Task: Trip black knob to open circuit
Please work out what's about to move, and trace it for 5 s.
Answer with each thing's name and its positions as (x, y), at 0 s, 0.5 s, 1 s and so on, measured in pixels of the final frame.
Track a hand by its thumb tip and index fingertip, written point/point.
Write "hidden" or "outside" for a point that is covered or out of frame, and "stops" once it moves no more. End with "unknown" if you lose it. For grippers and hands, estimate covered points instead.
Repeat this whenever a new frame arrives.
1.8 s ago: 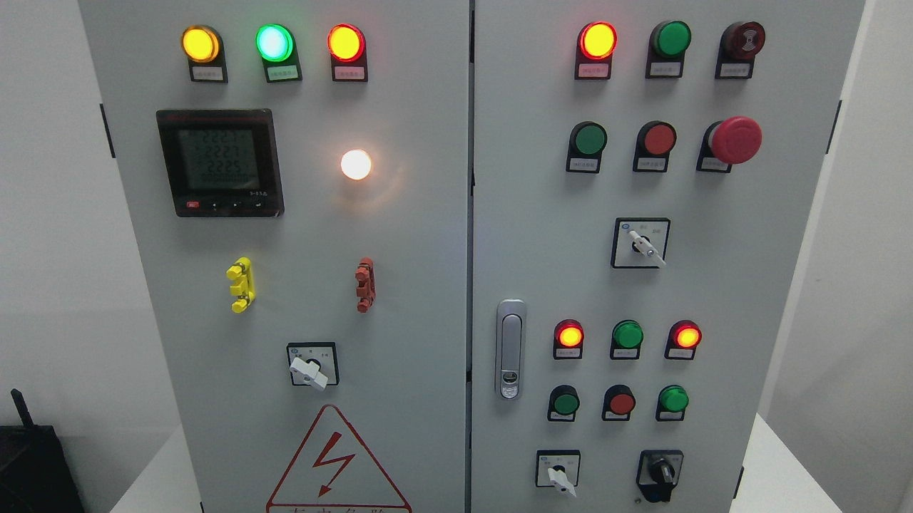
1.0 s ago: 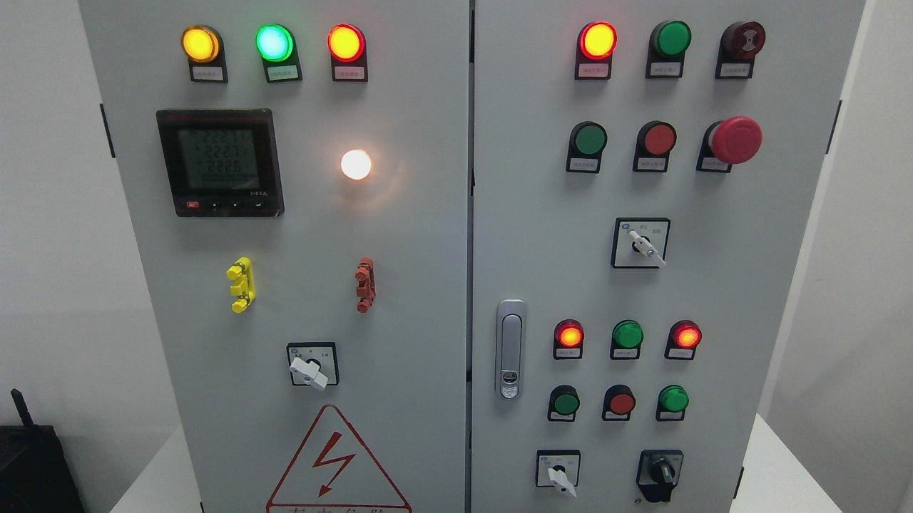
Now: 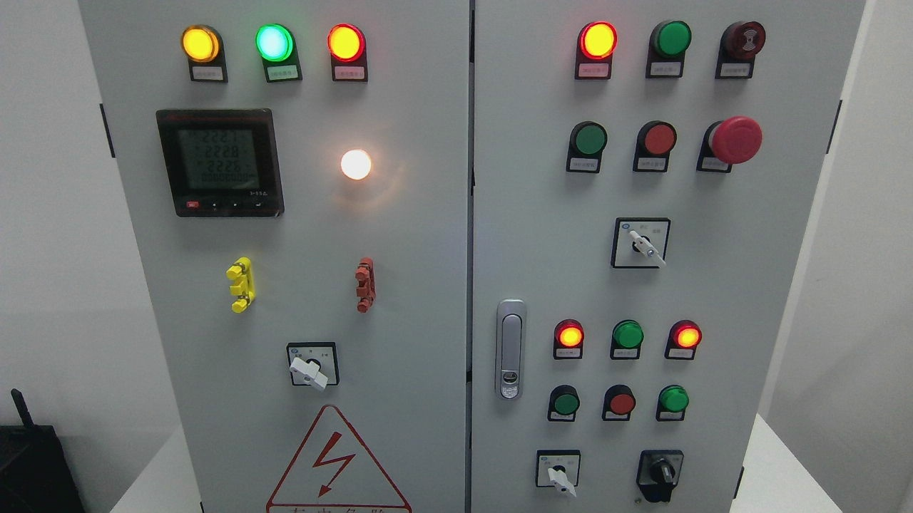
robot hand: outside outside outside (697, 512)/(692, 502) (692, 512)/(686, 497) (686, 512)/(680, 496) (681, 512)/(676, 496) (677, 512)/(671, 496) (672, 512)/(667, 495) stops

